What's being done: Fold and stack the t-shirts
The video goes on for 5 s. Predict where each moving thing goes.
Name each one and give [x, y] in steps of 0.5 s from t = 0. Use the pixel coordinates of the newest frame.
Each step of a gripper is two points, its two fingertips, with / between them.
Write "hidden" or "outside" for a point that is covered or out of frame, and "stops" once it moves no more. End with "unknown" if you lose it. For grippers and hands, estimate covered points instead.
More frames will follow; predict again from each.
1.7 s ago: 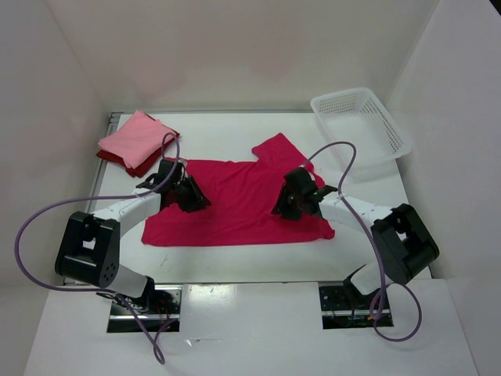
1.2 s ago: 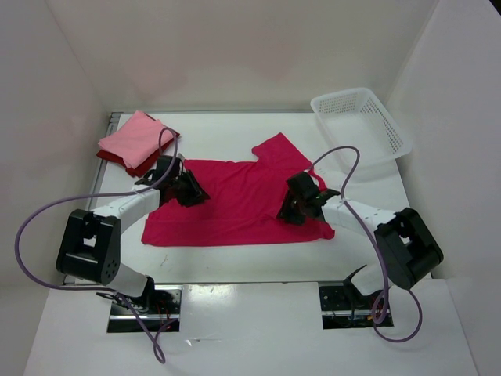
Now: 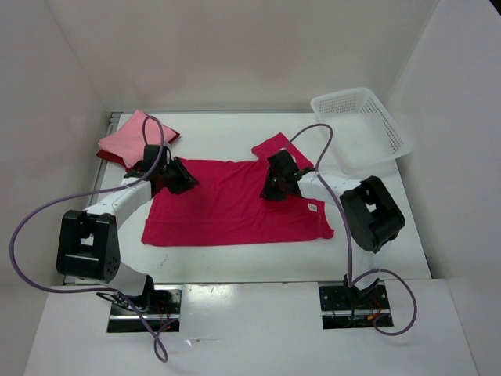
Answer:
left gripper: [199, 183]/[193, 188] [186, 173]/[181, 178] [186, 176]/[181, 181] [188, 180]/[182, 185] [186, 180]/[181, 185] [184, 175]/[179, 179] [178, 167]/[174, 171] [171, 159]/[166, 163] [170, 153]/[165, 157] [173, 146]/[169, 151] [174, 151]/[170, 155]
right gripper: [260, 196]/[268, 200] [264, 185]/[271, 189] [281, 200]/[287, 204] [278, 194]/[282, 198] [272, 189]/[277, 192] [272, 190]/[277, 193] [263, 193]/[267, 195] [261, 190]/[265, 192] [259, 174]/[267, 177] [261, 141]/[271, 146] [265, 136]/[275, 140]

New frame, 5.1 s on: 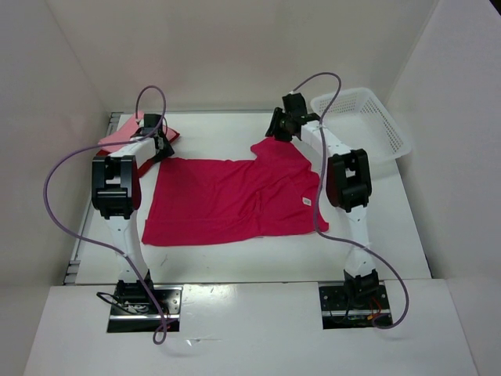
crimson t-shirt: [236, 198] [236, 198] [236, 198] [236, 198] [235, 199] [235, 199] [235, 204] [236, 209] stops
left gripper: [175, 152]/[170, 156] [173, 152]/[168, 157] [172, 153]/[168, 158] [173, 154]/[170, 157] [171, 153]/[169, 156] [167, 158]/[164, 161] [161, 167]/[159, 170] [154, 181]/[153, 184] [154, 183]/[151, 187] [164, 181]/[159, 187] [181, 187]/[175, 192]
right gripper: [265, 136]/[276, 139] [266, 131]/[277, 135] [275, 129]/[284, 133] [276, 131]/[281, 134] [281, 137]/[284, 140] [292, 150]/[295, 153] [306, 174]/[308, 177] [320, 197]/[322, 200] [315, 205]/[319, 208] [296, 200]/[305, 204] [279, 196]/[287, 200]

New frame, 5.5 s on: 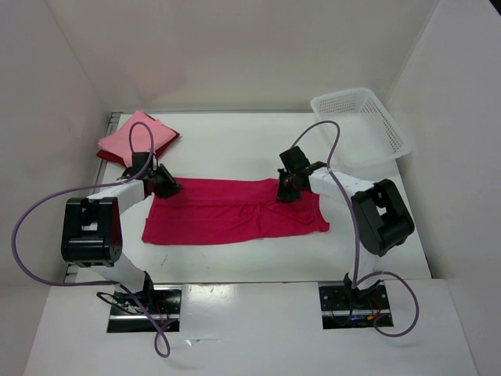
left gripper: [183, 186]/[178, 192] [183, 184]/[178, 190] [183, 180]/[178, 186] [183, 180]/[178, 186] [184, 180]/[179, 186] [189, 184]/[183, 189] [187, 186]/[182, 191] [174, 185]/[171, 189] [164, 183]/[160, 188] [171, 171]/[166, 177] [182, 180]/[177, 186]
right gripper: [276, 199]/[282, 202] [269, 217]/[277, 220] [274, 193]/[283, 197] [285, 202]/[290, 205] [283, 217]/[288, 219] [303, 188]/[311, 192] [310, 180]/[315, 184] [312, 179]/[315, 182] [312, 179]/[316, 183] [303, 174]/[308, 179] [278, 184]/[282, 187]

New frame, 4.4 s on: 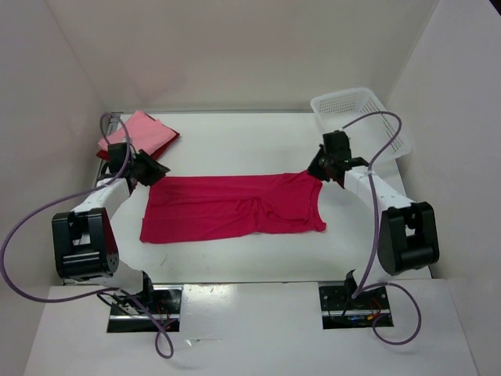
crimson t-shirt: [233, 206] [232, 204] [217, 183] [217, 183] [217, 183] [217, 183] [226, 200] [235, 207] [235, 206] [229, 197] [230, 194]
left gripper: [170, 170]/[164, 175] [181, 179]/[175, 185] [191, 188]/[185, 192] [189, 164]/[183, 168] [189, 166]/[185, 170] [195, 165]/[190, 169] [218, 153]/[207, 157] [246, 141]/[232, 144] [239, 133]/[239, 138] [194, 103]/[210, 123] [194, 138]/[204, 157]
right gripper: [307, 171]/[312, 176] [282, 191]/[286, 195] [256, 133]/[259, 136] [243, 153]/[252, 156] [222, 213]/[231, 218] [214, 211]/[219, 214] [240, 228]/[244, 230] [258, 234]/[265, 238] [262, 235]/[270, 239] [256, 238]/[267, 242] [253, 248]/[264, 250]

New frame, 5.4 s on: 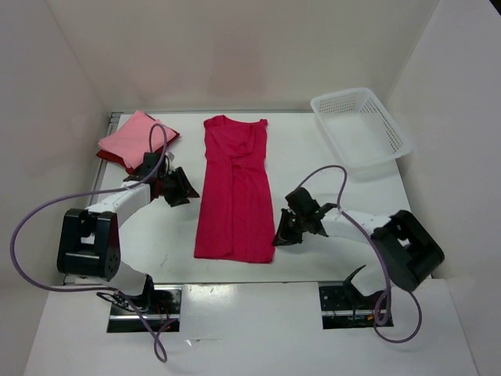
crimson t-shirt: [235, 193] [235, 193] [235, 193] [235, 193] [236, 193] [236, 202] [236, 193] [236, 180] [236, 174] stops
left gripper: [200, 196]/[189, 202] [203, 227]/[195, 231] [196, 232]/[181, 246] [206, 238]/[193, 250] [205, 251]/[200, 255] [206, 267]/[202, 269] [205, 237]/[202, 240] [208, 198]/[205, 201] [207, 178]/[204, 182] [204, 173]/[201, 176] [213, 180]/[206, 188]
right gripper: [272, 244]/[278, 246] [267, 255]/[278, 261] [271, 261]/[281, 268] [268, 258]/[278, 264] [269, 257]/[274, 260] [277, 265]/[280, 267] [276, 236]/[279, 239] [269, 191]/[273, 193] [267, 171]/[270, 173] [269, 168]/[272, 171] [269, 167]/[272, 170]

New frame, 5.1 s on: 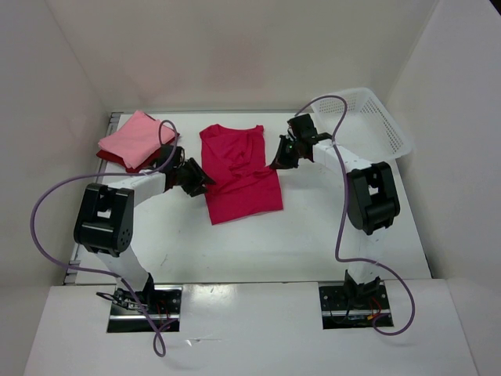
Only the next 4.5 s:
left gripper: [216, 183]/[207, 191] [210, 182]/[201, 190] [208, 185]/[204, 188] [207, 184]/[204, 187] [203, 173]/[201, 176] [208, 168]/[205, 172] [234, 192]/[229, 195] [233, 203]/[227, 206] [229, 209]/[223, 212] [225, 198]/[206, 212]
right gripper: [269, 166]/[272, 169] [269, 167]/[272, 170] [269, 168]/[272, 170] [269, 167]/[272, 170] [268, 161]/[271, 164] [268, 162]/[271, 165] [253, 164]/[259, 166] [246, 165]/[252, 167] [245, 161]/[251, 164] [250, 161]/[256, 164]

